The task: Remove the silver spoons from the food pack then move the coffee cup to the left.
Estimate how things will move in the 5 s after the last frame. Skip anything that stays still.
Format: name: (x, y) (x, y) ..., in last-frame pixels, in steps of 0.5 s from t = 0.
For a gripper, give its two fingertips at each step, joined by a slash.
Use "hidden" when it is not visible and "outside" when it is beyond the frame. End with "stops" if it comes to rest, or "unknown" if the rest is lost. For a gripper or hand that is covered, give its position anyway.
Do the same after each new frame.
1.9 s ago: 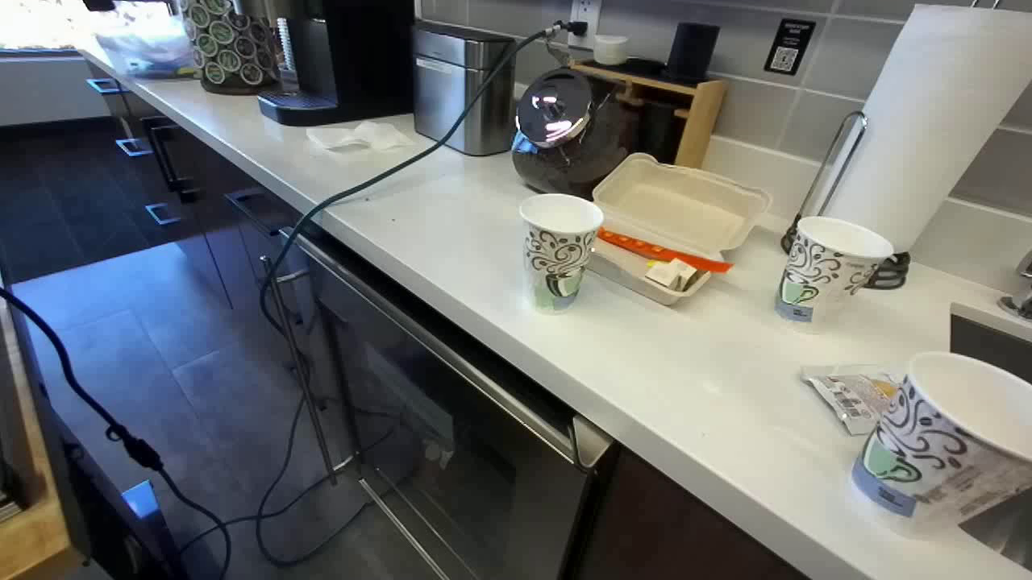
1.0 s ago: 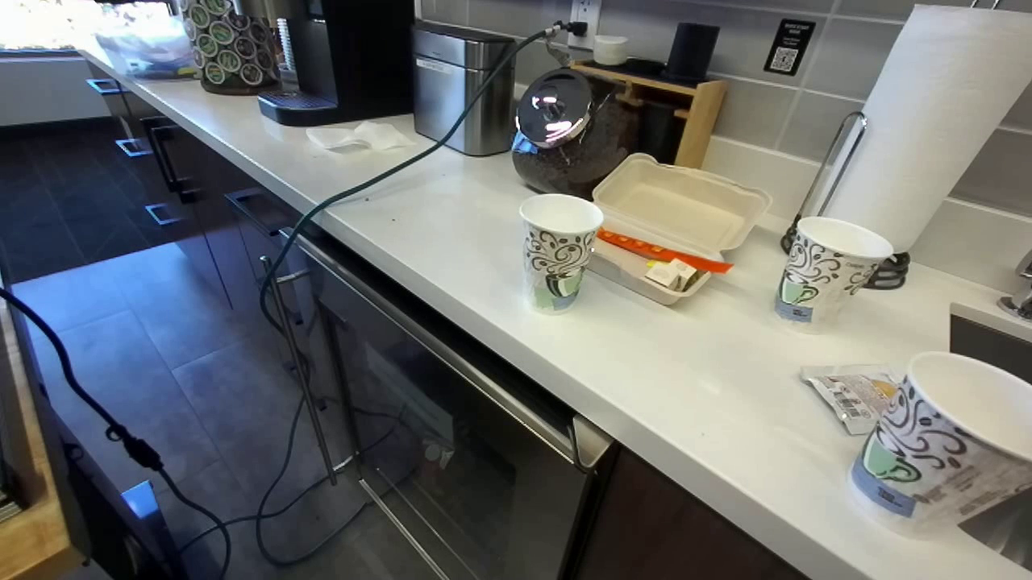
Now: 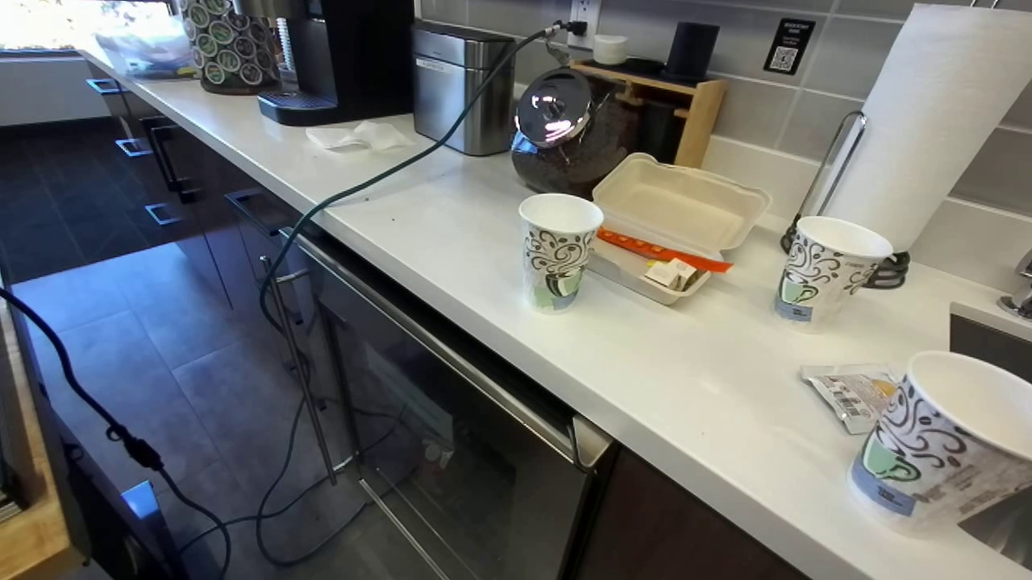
gripper: outside outside outside/(535, 19) (613, 77)/(554, 76) (607, 125)/(554, 119) (613, 200)/(568, 191) (595, 227)/(555, 217) (595, 244)/(561, 235) (595, 247)/(583, 244) (600, 238)/(599, 238) (597, 235)/(578, 233)

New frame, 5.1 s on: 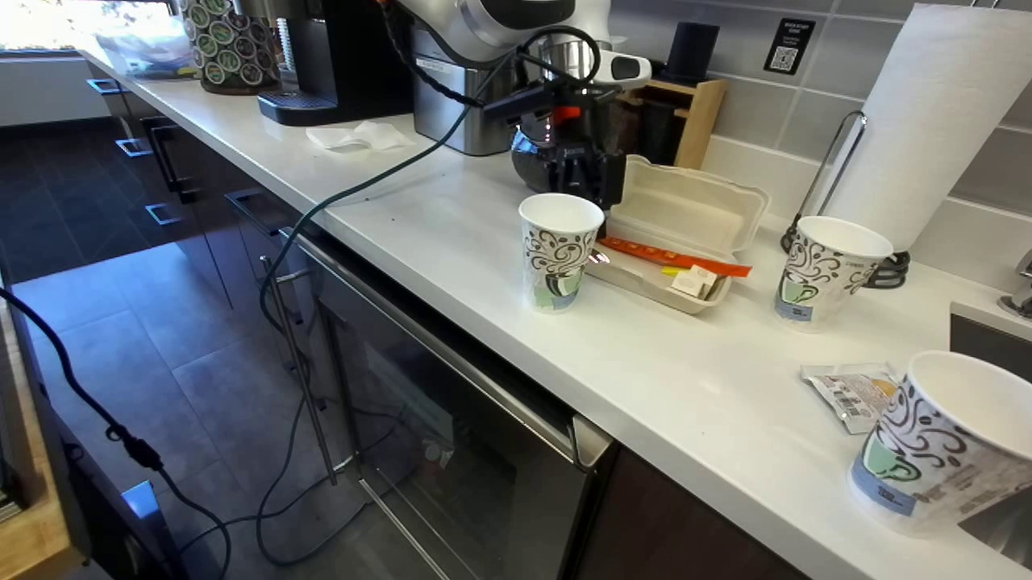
silver spoons: (584, 250) (581, 250) (584, 252) (588, 254) (585, 225) (575, 170) (566, 115) (518, 86) (465, 61) (422, 41) (407, 50)
gripper: (600, 239)/(574, 236) (619, 247)/(577, 245) (615, 249)/(582, 249) (600, 268)/(592, 268) (612, 233)/(609, 234) (597, 137)/(595, 139) (535, 90)/(532, 91) (442, 79)/(439, 80) (401, 47)/(398, 47) (391, 36)/(388, 36) (382, 40)/(379, 41)

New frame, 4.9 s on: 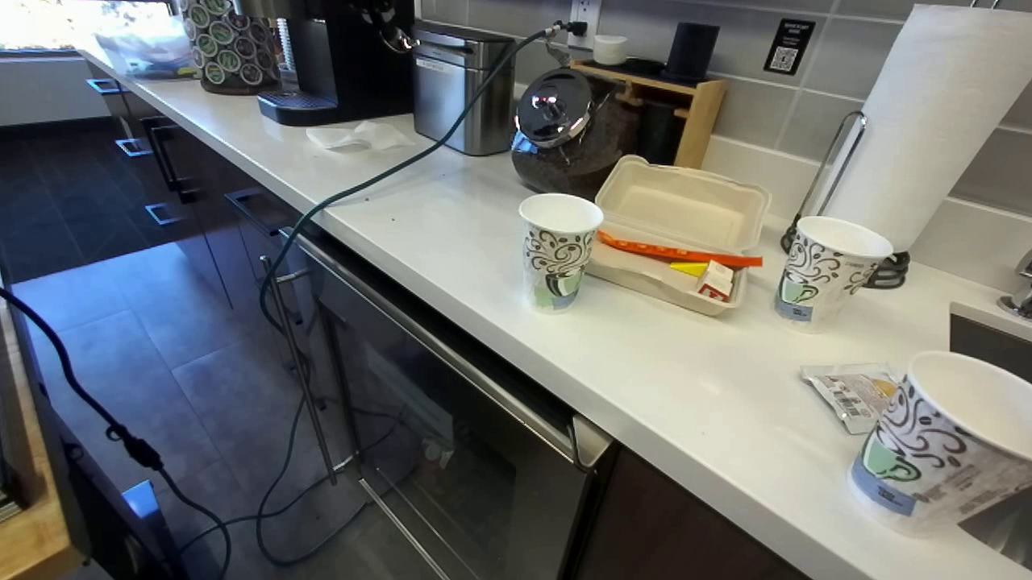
silver spoons: (419, 43) (375, 69) (379, 117) (385, 136) (391, 144) (396, 153) stops
gripper: (391, 38)/(387, 38) (350, 63)/(347, 63) (362, 111)/(359, 111) (407, 134)/(404, 135) (413, 134)/(388, 139) (407, 79)/(351, 86) (387, 76)/(326, 79) (411, 94)/(350, 101) (440, 136)/(382, 141) (453, 137)/(398, 144) (501, 145)/(433, 156)

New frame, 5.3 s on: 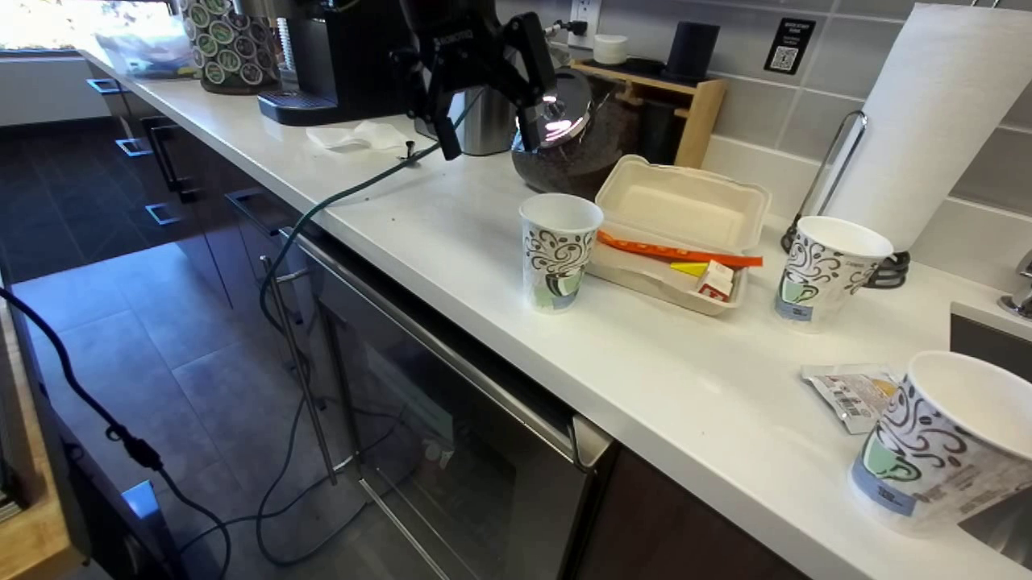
patterned paper coffee cup: (558, 251) (558, 251) (556, 250) (548, 225) (528, 152) (497, 106) (462, 69) (468, 68) (488, 81) (516, 100) (515, 115)
gripper: (531, 150)/(458, 159) (544, 192)/(492, 191) (543, 218)/(516, 216) (520, 205)/(518, 205) (505, 122)/(503, 122) (430, 32)/(428, 32) (420, 21)/(419, 21) (453, 47)/(451, 47) (471, 55)/(470, 55) (502, 73)/(501, 73) (512, 89)/(511, 89)

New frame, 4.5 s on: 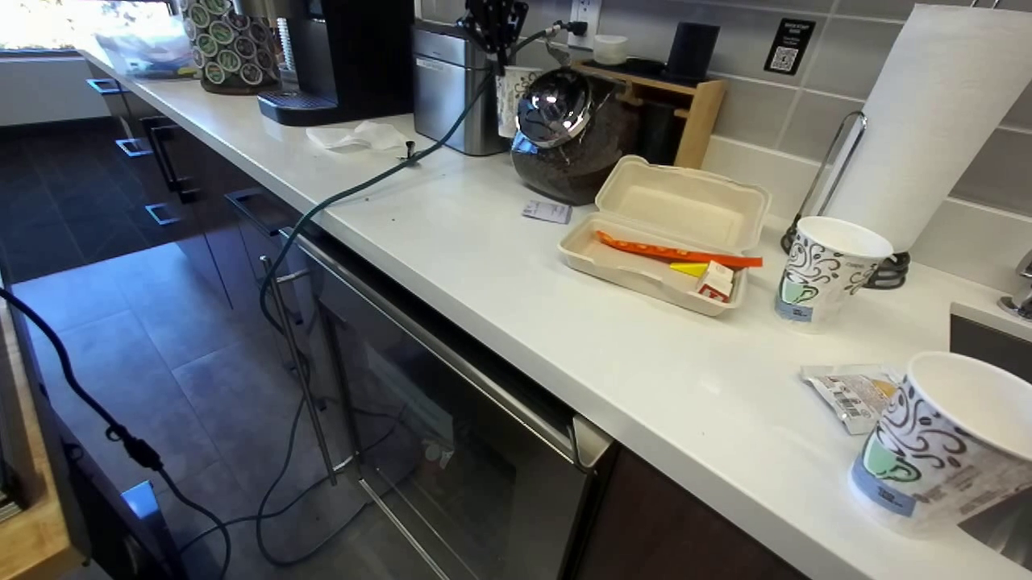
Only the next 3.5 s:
patterned paper coffee cup: (518, 101) (515, 116) (512, 129) stops
gripper: (504, 74)/(503, 74) (511, 90)/(510, 91) (502, 106)/(501, 106) (509, 96)/(491, 103) (479, 56)/(446, 58) (445, 75)/(409, 75) (441, 71)/(399, 81) (422, 67)/(374, 82)

